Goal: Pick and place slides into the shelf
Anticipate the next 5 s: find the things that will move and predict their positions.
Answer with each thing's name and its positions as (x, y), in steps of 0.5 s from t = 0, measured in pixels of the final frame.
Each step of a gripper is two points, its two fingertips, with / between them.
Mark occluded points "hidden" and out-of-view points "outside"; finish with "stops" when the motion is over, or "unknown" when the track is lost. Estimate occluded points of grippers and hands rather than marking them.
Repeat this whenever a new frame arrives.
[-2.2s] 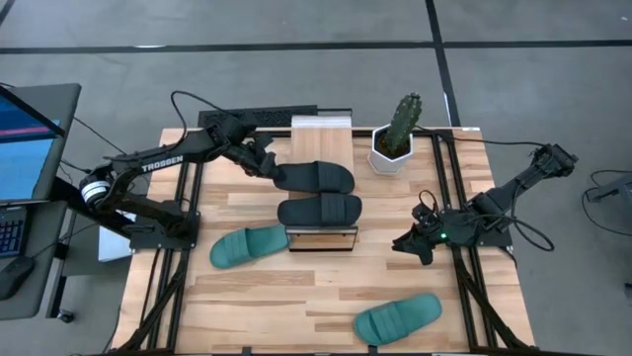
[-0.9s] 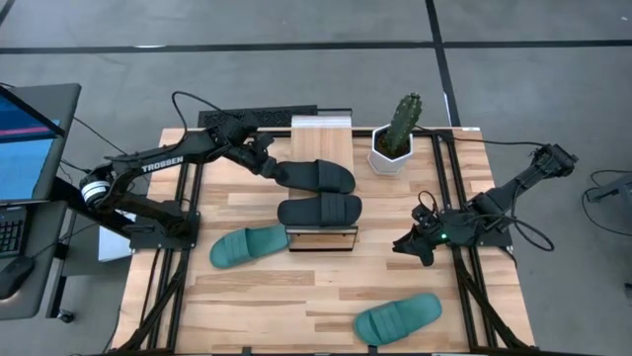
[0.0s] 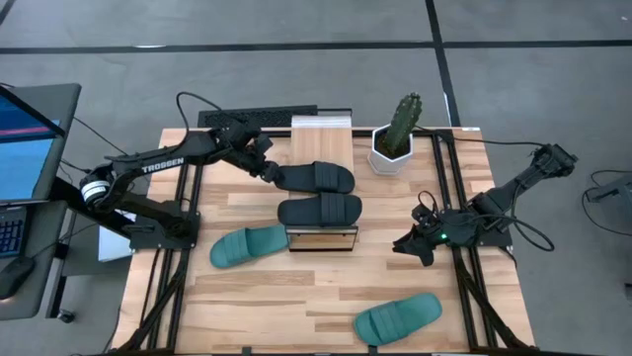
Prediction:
robot's left gripper: (279, 175)/(286, 178) (278, 173)/(285, 177) (277, 174)/(282, 176) (257, 179)/(264, 180) (248, 206)/(256, 209) (247, 236)/(253, 243) (238, 250)/(244, 261) (230, 236)/(242, 241) (220, 244)/(232, 247) (222, 251)/(234, 254) (224, 252)/(237, 255)
robot's right gripper: (393, 250)/(394, 246) (393, 250)/(394, 246) (393, 250)/(394, 246) (393, 250)/(394, 246) (412, 280)/(411, 276) (421, 294)/(420, 289) (413, 295)/(416, 291) (402, 288)/(406, 285) (403, 291)/(406, 287) (404, 296)/(407, 292) (405, 300)/(408, 296)

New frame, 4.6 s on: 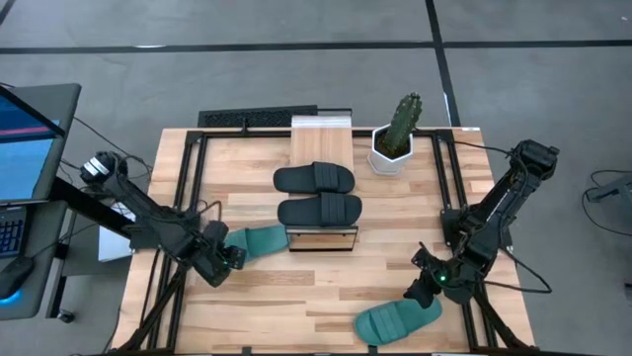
green slide sandal: (249, 245) (249, 245) (253, 239) (256, 234) (256, 232) (256, 232) (256, 232) (257, 232) (258, 233) (258, 234) (259, 238)
robot's left gripper: (223, 252)/(236, 255) (225, 253)/(238, 256) (230, 247)/(243, 249) (228, 239)/(242, 240) (230, 240)/(243, 241) (214, 241)/(228, 244) (209, 241)/(222, 244) (217, 242)/(230, 244) (217, 239)/(229, 240) (221, 241)/(223, 242) (220, 246)/(221, 246)

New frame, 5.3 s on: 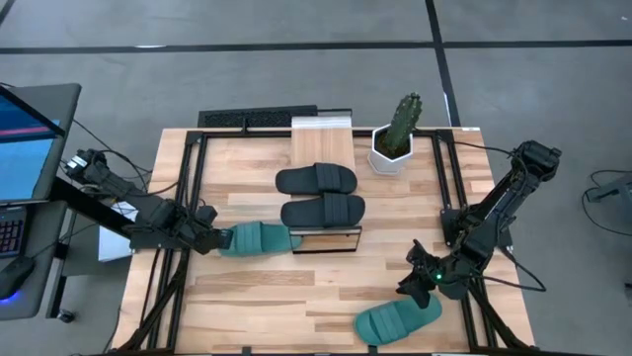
green slide sandal: (260, 238) (262, 232) (258, 215) (255, 193) (247, 171) (232, 142) (231, 118) (260, 112) (291, 113) (308, 119) (317, 126)
robot's left gripper: (222, 244)/(223, 244) (226, 236)/(226, 236) (228, 222)/(229, 222) (227, 208)/(228, 207) (225, 193)/(226, 193) (206, 167)/(207, 167) (197, 141)/(197, 141) (223, 133)/(224, 133) (262, 124)/(263, 123) (283, 128)/(284, 127) (281, 131)/(281, 130)

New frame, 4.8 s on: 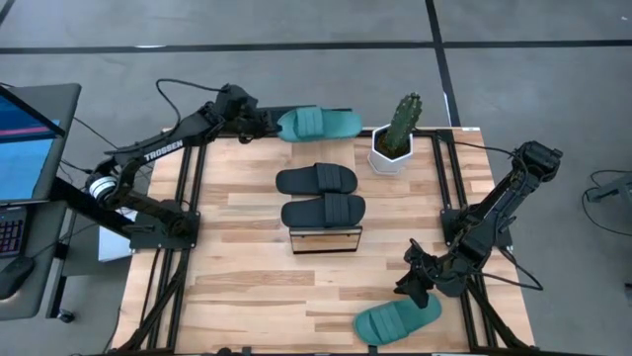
robot's left gripper: (282, 128)/(282, 128) (279, 132)/(280, 131) (278, 130)/(278, 129) (277, 129)/(278, 128) (277, 124)/(280, 123) (277, 125)/(281, 124) (276, 125)/(283, 123) (272, 123)/(281, 122) (281, 134)/(287, 134) (279, 165)/(281, 172) (266, 158)/(266, 158)

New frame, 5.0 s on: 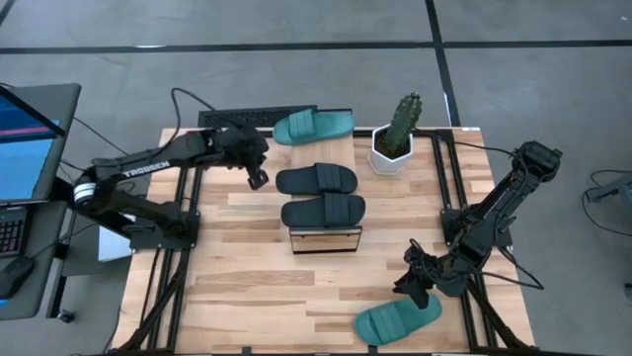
robot's left gripper: (266, 158)/(266, 158) (280, 167)/(280, 167) (281, 174)/(281, 174) (282, 182)/(282, 182) (283, 170)/(283, 170) (262, 181)/(262, 181) (265, 210)/(265, 210) (267, 219)/(267, 219) stops
robot's right gripper: (393, 290)/(395, 286) (394, 290)/(394, 288) (394, 290)/(394, 288) (393, 290)/(394, 288) (382, 283)/(382, 281) (387, 220)/(387, 220) (379, 183)/(379, 183) (363, 171)/(363, 171) (357, 167)/(357, 167) stops

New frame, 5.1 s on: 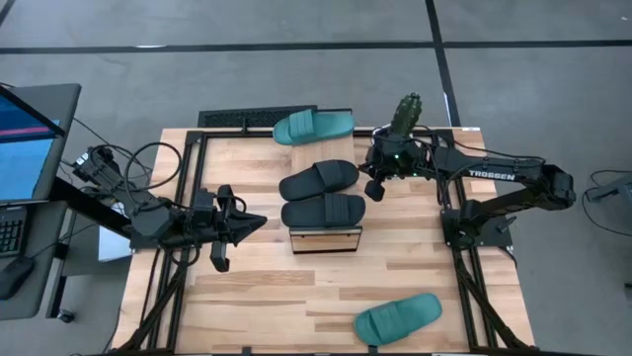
robot's left gripper: (267, 219)/(267, 219) (267, 219)/(267, 219) (266, 221)/(266, 221) (265, 209)/(265, 209) (265, 209)/(265, 209) (265, 209)/(265, 209) (265, 209)/(265, 209) (265, 210)/(265, 210) (265, 210)/(265, 210) (263, 192)/(263, 192) (281, 166)/(281, 166)
robot's right gripper: (358, 169)/(358, 169) (358, 180)/(358, 180) (357, 165)/(357, 165) (342, 155)/(342, 155) (332, 158)/(332, 158) (329, 154)/(329, 154) (330, 155)/(330, 155) (331, 168)/(331, 168) (333, 173)/(333, 173) (321, 162)/(321, 162) (368, 158)/(368, 158)

